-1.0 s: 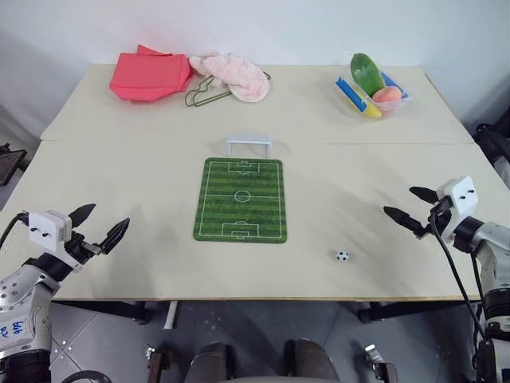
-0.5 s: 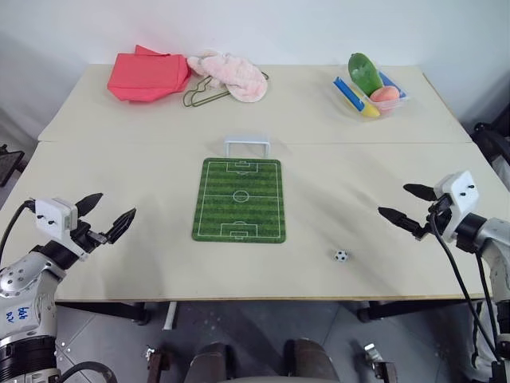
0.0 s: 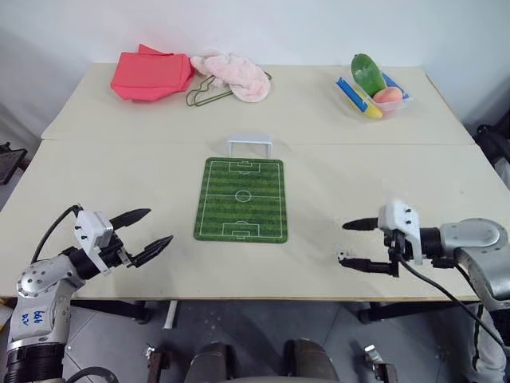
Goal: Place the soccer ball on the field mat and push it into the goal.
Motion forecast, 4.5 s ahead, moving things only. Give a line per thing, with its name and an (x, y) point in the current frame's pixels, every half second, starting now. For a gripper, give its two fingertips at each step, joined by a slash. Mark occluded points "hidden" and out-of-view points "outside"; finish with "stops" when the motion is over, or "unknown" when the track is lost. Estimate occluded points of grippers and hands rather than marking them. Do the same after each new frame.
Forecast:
small soccer ball: (342, 256) (339, 255) (327, 240) (296, 217) (239, 227) (233, 229) (232, 227) (233, 225) (234, 222) (232, 188)
left gripper: (151, 210)/(173, 236) (149, 220)/(171, 247) (146, 221)/(169, 246) (151, 220)/(172, 248) (162, 209)/(178, 240) (163, 223)/(178, 256) (160, 220)/(178, 252) (159, 214)/(178, 245) (158, 213)/(177, 244) (156, 206)/(175, 237)
right gripper: (343, 227)/(339, 262) (335, 237)/(335, 270) (321, 233)/(321, 248) (291, 211)/(290, 225) (233, 221)/(234, 234) (229, 223)/(229, 235) (226, 216)/(227, 234) (224, 207)/(226, 233) (226, 240)/(227, 245) (232, 184)/(233, 188)

